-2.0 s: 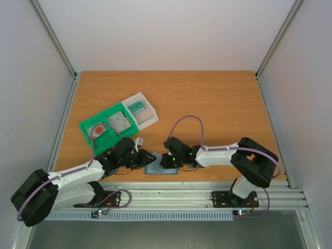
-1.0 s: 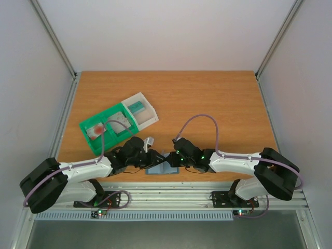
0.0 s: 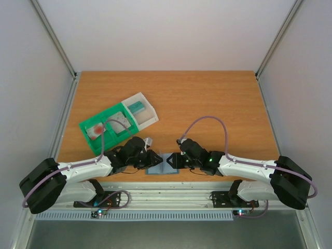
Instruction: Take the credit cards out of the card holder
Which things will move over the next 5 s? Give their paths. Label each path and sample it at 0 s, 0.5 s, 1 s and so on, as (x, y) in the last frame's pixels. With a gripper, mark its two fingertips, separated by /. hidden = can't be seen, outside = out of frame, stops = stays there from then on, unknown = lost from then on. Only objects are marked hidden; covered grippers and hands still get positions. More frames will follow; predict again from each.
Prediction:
robot's left gripper: (161, 162)/(164, 161) (160, 160)/(162, 159) (160, 160)/(162, 159) (161, 160)/(163, 160) (161, 161)/(164, 160) (156, 161)/(159, 160) (153, 161)/(155, 160) (153, 165)/(153, 164) stops
robot's right gripper: (167, 162)/(172, 160) (167, 164)/(171, 162) (164, 164)/(168, 162) (160, 167)/(166, 164) (162, 167)/(165, 166) (166, 168)/(169, 166) (167, 163)/(170, 161) (160, 165)/(162, 164) (158, 165)/(160, 164) (159, 165)/(159, 165) (162, 164)/(162, 164)

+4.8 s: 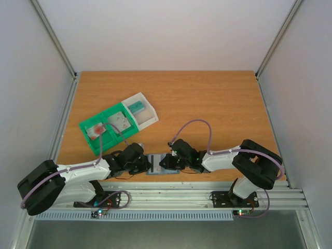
white patterned credit card: (156, 163) (160, 162) (166, 154) (167, 145) (161, 144) (158, 144) (158, 146) (159, 148) (162, 150) (158, 148) (159, 144)
robot's left gripper: (152, 166)/(153, 166) (151, 167)/(152, 166) (151, 162)/(157, 160) (159, 155)/(163, 150) (164, 154)/(165, 148) (156, 152)/(157, 148) (154, 155)/(155, 150) (156, 155)/(158, 150) (156, 154)/(157, 149) (157, 153)/(157, 152) (157, 152)/(157, 152)
robot's right gripper: (160, 164)/(160, 164) (164, 162)/(164, 162) (171, 155)/(171, 155) (172, 148)/(172, 148) (164, 149)/(164, 149) (163, 148)/(163, 148) (162, 150)/(162, 150) (162, 151)/(162, 151) (162, 153)/(162, 153) (161, 153)/(161, 153) (165, 159)/(169, 143)

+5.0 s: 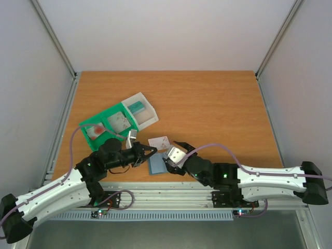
white patterned credit card: (159, 143) (155, 136) (136, 129) (120, 122) stops
robot's left gripper: (157, 151)/(157, 151) (153, 143)/(153, 143) (132, 132)/(132, 132) (120, 125)/(120, 125) (122, 125)/(122, 125) (123, 124)/(123, 124) (122, 122)/(124, 120) (119, 124)/(124, 121) (112, 121)/(123, 115) (112, 128)/(125, 124) (130, 145)/(140, 145)
robot's right gripper: (166, 159)/(171, 142) (179, 165)/(191, 145) (178, 170)/(190, 152) (177, 171)/(189, 152) (177, 172)/(190, 154) (177, 172)/(190, 154) (176, 172)/(189, 155) (177, 171)/(191, 154) (175, 167)/(189, 150) (178, 161)/(194, 145) (186, 158)/(203, 143)

